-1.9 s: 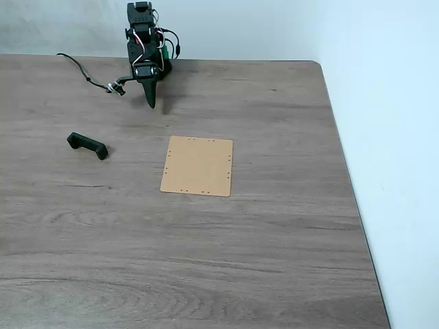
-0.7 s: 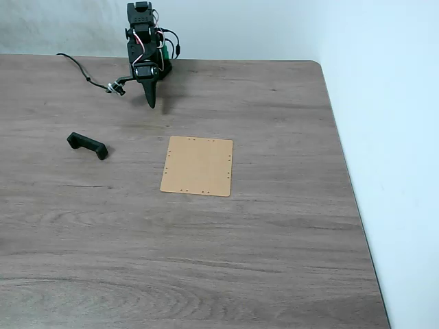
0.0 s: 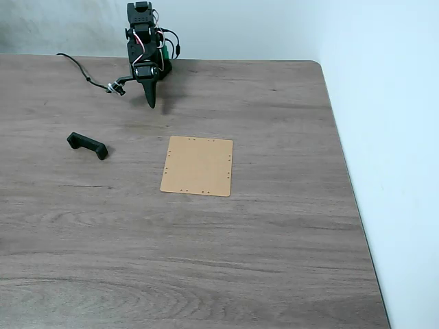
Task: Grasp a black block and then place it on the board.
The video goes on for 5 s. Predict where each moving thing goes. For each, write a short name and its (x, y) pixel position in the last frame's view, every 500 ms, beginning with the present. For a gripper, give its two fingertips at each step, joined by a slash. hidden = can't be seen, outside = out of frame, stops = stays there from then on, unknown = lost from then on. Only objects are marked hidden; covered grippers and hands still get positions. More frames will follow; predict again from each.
gripper: (152, 110)/(152, 110) (152, 110)/(152, 110) (152, 110)/(152, 110) (153, 110)/(153, 110) (146, 109)/(146, 109) (127, 108)/(127, 108) (104, 111)/(104, 111) (80, 120)/(85, 120) (77, 134)/(95, 133) (75, 143)/(92, 141) (76, 146)/(92, 144)

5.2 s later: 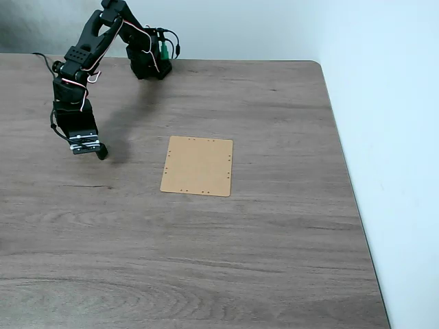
black block: (88, 145) (80, 154) (84, 146) (143, 141) (178, 148) (190, 158) (198, 163) (203, 166) stops
gripper: (73, 146)/(89, 144) (71, 145)/(71, 145) (83, 137)/(83, 137) (149, 130)/(149, 130) (189, 142)/(189, 142) (196, 150)/(196, 150) (197, 152)/(208, 154) (182, 133)/(182, 133) (151, 107)/(151, 107) (150, 107)/(150, 107) (149, 110)/(149, 110)

